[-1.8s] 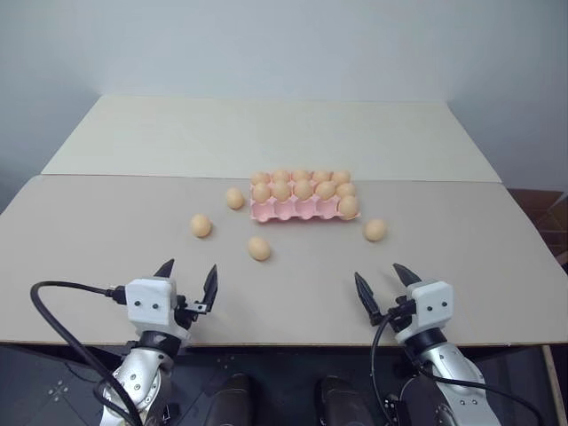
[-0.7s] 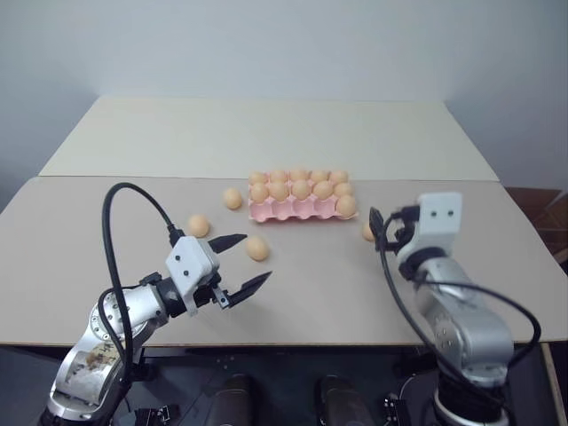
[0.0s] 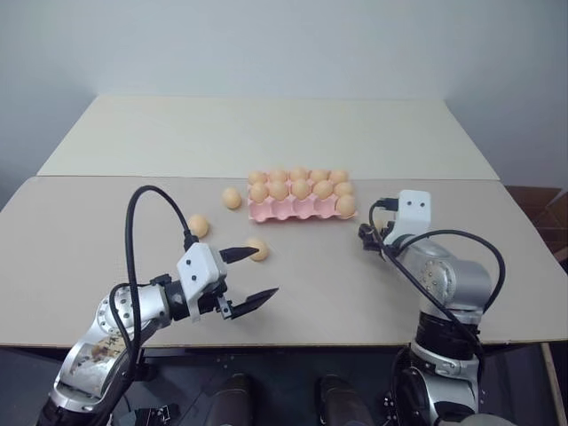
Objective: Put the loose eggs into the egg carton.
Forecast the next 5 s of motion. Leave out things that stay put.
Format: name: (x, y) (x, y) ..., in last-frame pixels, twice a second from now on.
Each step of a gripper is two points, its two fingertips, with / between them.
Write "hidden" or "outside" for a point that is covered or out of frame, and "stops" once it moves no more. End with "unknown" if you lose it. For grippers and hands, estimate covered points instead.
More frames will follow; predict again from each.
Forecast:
brown egg: (375, 230) (375, 230) (354, 217) (334, 205) (322, 203) (323, 203) (323, 204) (325, 205) stops
brown egg: (258, 248) (258, 248) (258, 248) (258, 248) (258, 248) (258, 248) (258, 248) (258, 248) (258, 248) (256, 247) (276, 224)
left gripper: (260, 249)/(280, 288) (257, 251)/(277, 289) (244, 252)/(266, 286) (231, 253)/(256, 283) (227, 250)/(253, 280) (226, 249)/(252, 280) (210, 247)/(243, 270) (214, 250)/(255, 260) (233, 247)/(275, 252) (243, 246)/(269, 248) (265, 222)/(287, 227)
right gripper: (363, 225)/(399, 225) (363, 225)/(387, 225) (343, 215)/(366, 212) (323, 205)/(346, 200) (312, 205)/(334, 199) (303, 192)/(337, 185) (318, 239)/(347, 212) (319, 276)/(340, 239) (316, 284)/(334, 245) (315, 282)/(334, 243) (314, 279)/(333, 240)

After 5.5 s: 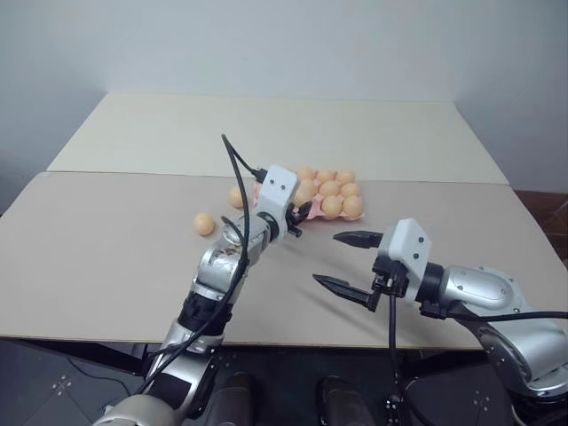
brown egg: (302, 195) (304, 201) (307, 204) stops
brown egg: (201, 225) (201, 225) (201, 225) (201, 225) (201, 225) (201, 225) (201, 225) (211, 222) (252, 209) (284, 200) (285, 206)
left gripper: (290, 193)/(312, 201) (292, 198)/(314, 206) (292, 202)/(316, 213) (288, 199)/(322, 211) (238, 204)/(280, 213) (176, 228)/(219, 230) (179, 224)/(216, 225) (198, 218)/(224, 220) (239, 206)/(263, 210) (272, 196)/(295, 204) (271, 201)/(298, 212)
right gripper: (312, 275)/(333, 236) (318, 244)/(345, 214) (320, 231)/(349, 204) (318, 237)/(347, 209) (317, 247)/(346, 217) (298, 251)/(326, 218) (285, 253)/(311, 220) (280, 253)/(305, 220) (287, 252)/(313, 219) (293, 251)/(319, 218) (293, 250)/(319, 218)

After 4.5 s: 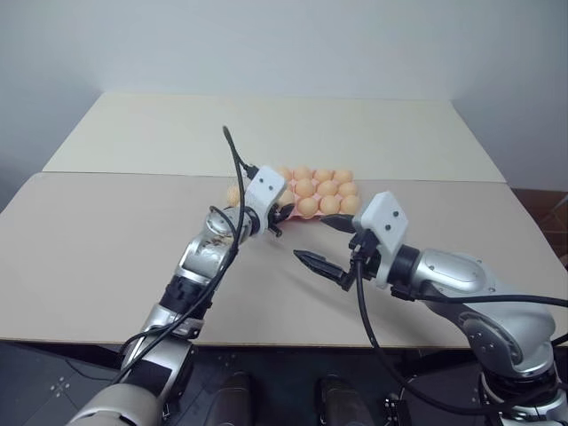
brown egg: (284, 200) (285, 206) (285, 208) (285, 208) (285, 208) (285, 208) (285, 208) (285, 208) (285, 208) (285, 208) (288, 212)
brown egg: (234, 198) (234, 198) (234, 198) (234, 198) (233, 197) (228, 195) (240, 195) (258, 201) (261, 205) (262, 208) (264, 212)
left gripper: (272, 196)/(295, 204) (271, 201)/(298, 212) (231, 187)/(269, 191) (211, 190)/(245, 190) (213, 194)/(243, 195) (214, 194)/(238, 195) (230, 193)/(251, 196) (247, 196)/(268, 204) (248, 201)/(266, 209) (248, 203)/(267, 211) (247, 203)/(276, 216)
right gripper: (293, 251)/(319, 218) (293, 250)/(319, 218) (293, 250)/(319, 218) (287, 247)/(315, 215) (282, 244)/(309, 211) (278, 242)/(305, 209) (285, 244)/(313, 210) (293, 244)/(321, 211) (294, 244)/(321, 210) (295, 246)/(323, 214) (296, 246)/(325, 215)

